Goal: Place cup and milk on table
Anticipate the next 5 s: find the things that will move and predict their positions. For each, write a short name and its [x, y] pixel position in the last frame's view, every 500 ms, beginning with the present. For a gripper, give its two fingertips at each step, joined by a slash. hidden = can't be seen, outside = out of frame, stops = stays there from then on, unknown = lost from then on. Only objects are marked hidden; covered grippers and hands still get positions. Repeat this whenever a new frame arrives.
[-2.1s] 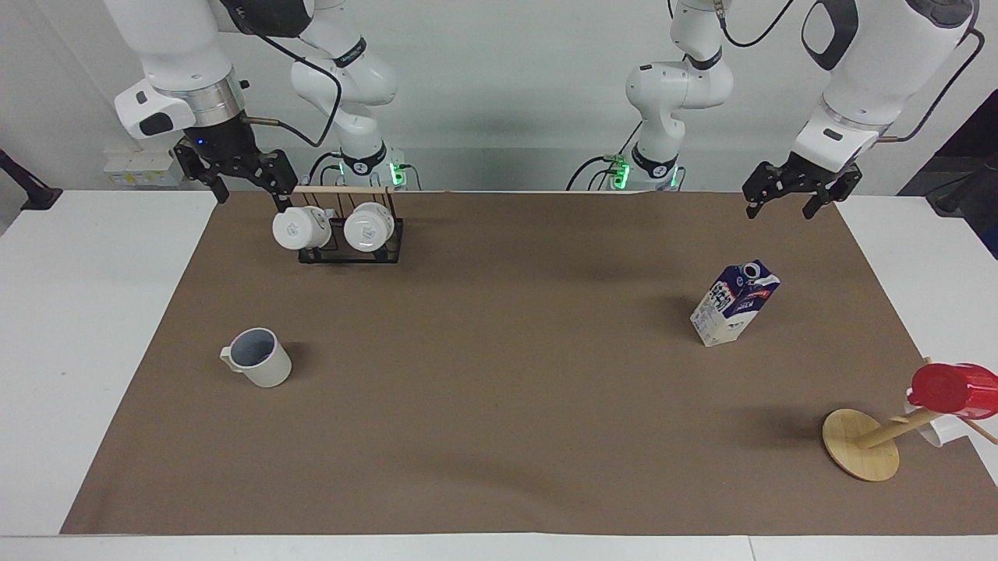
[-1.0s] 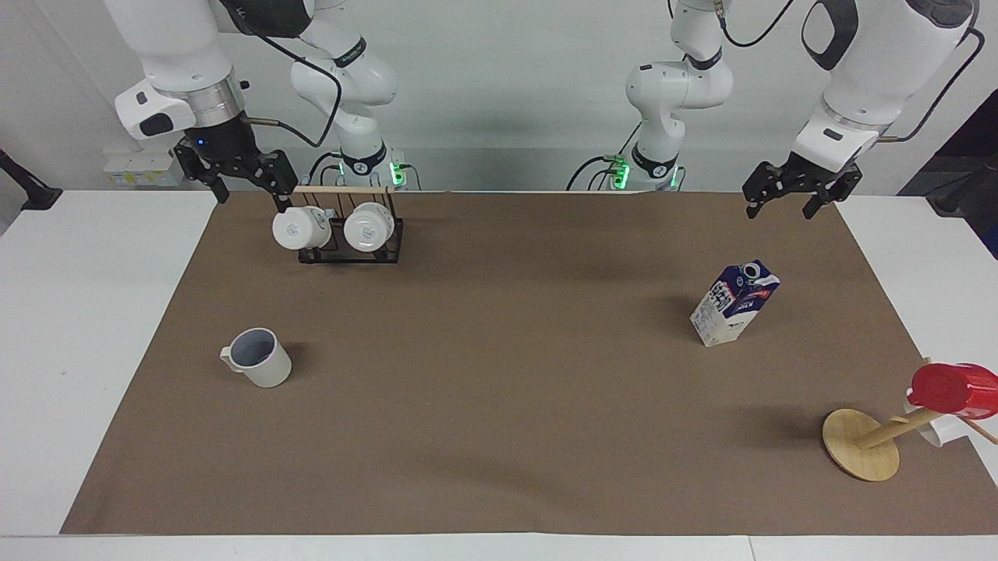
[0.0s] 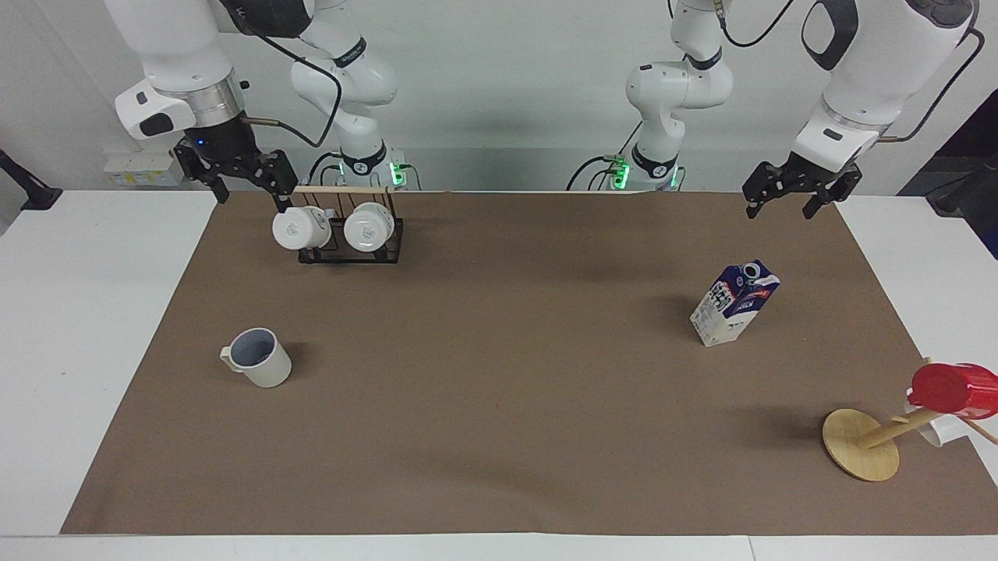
white mug: [259, 357] [259, 357] [259, 357] [259, 357] [259, 357] [260, 357] [266, 354] [289, 342] [387, 323] [453, 302] [499, 299]
robot's left gripper: [754, 215]/[807, 214] [754, 215]/[807, 214] [754, 215]/[807, 214] [754, 215]/[807, 214] [754, 215]/[807, 214] [754, 215]/[807, 214] [754, 214]/[807, 214] [737, 257]/[787, 256] [728, 283]/[774, 281] [737, 286]/[763, 285] [741, 287]/[760, 286]
robot's right gripper: [226, 200]/[282, 209] [220, 212]/[276, 220] [210, 265]/[265, 272] [217, 311]/[267, 316] [253, 346]/[299, 349] [273, 357]/[305, 358] [285, 358]/[287, 358] [312, 341]/[314, 341] [415, 320]/[417, 320] [479, 292]/[481, 292] [529, 300]/[531, 300]

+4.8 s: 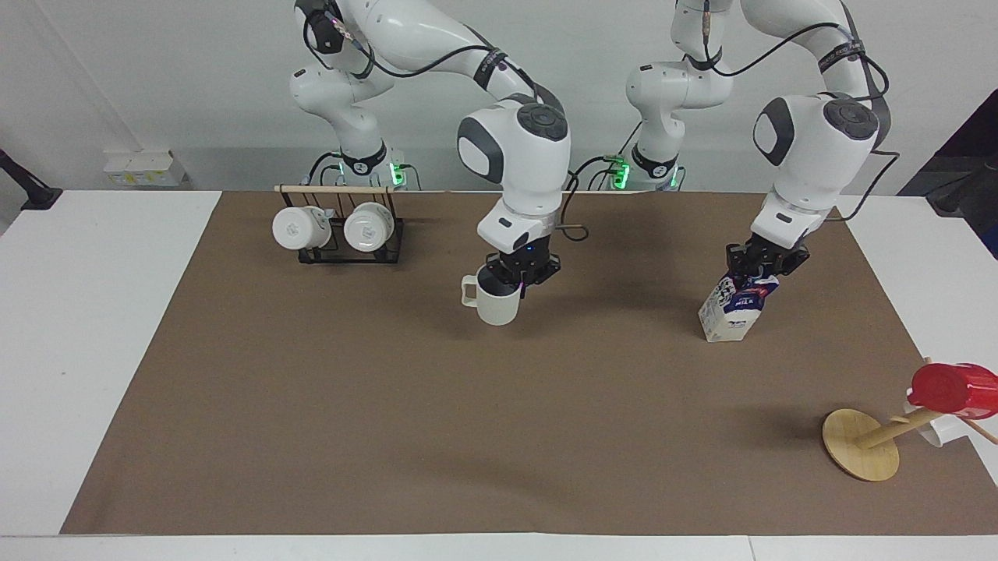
white mug: [494, 298] [509, 303] [521, 305] stops
blue and white milk carton: [738, 302] [745, 299] [751, 288] [731, 281] [679, 274] [623, 268] [596, 282] [593, 292] stops
robot's left gripper: [740, 287]/[759, 286] [747, 285]/[767, 285] [758, 267]/[778, 266] [740, 260]/[759, 258] [682, 254]/[701, 253] [621, 242]/[640, 241] [593, 266]/[611, 265] [589, 277]/[607, 276] [591, 281]/[609, 279] [590, 285]/[607, 284] [579, 275]/[623, 272]
robot's right gripper: [517, 296]/[519, 296] [537, 307]/[539, 307] [541, 306]/[543, 306] [529, 310]/[550, 310] [488, 307]/[536, 311] [327, 262]/[379, 277] [209, 240]/[264, 255] [208, 208]/[263, 220] [232, 196]/[284, 206] stops

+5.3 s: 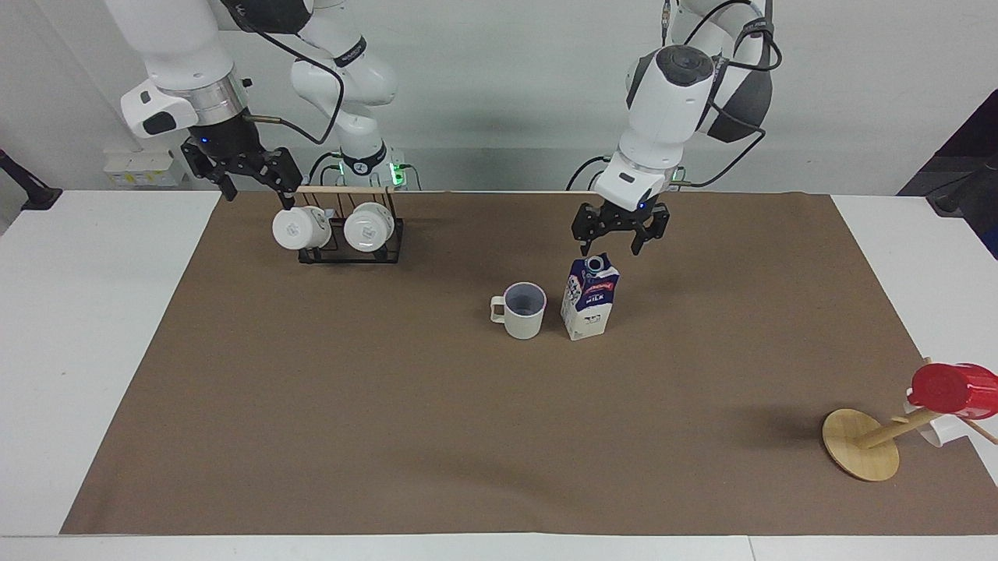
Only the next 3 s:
robot's left gripper: [588, 254]/[635, 253] [656, 244]/[706, 247] [708, 218]/[762, 221] [721, 212]/[776, 212] [727, 212]/[782, 212] [733, 212]/[788, 212] [767, 214]/[820, 210]

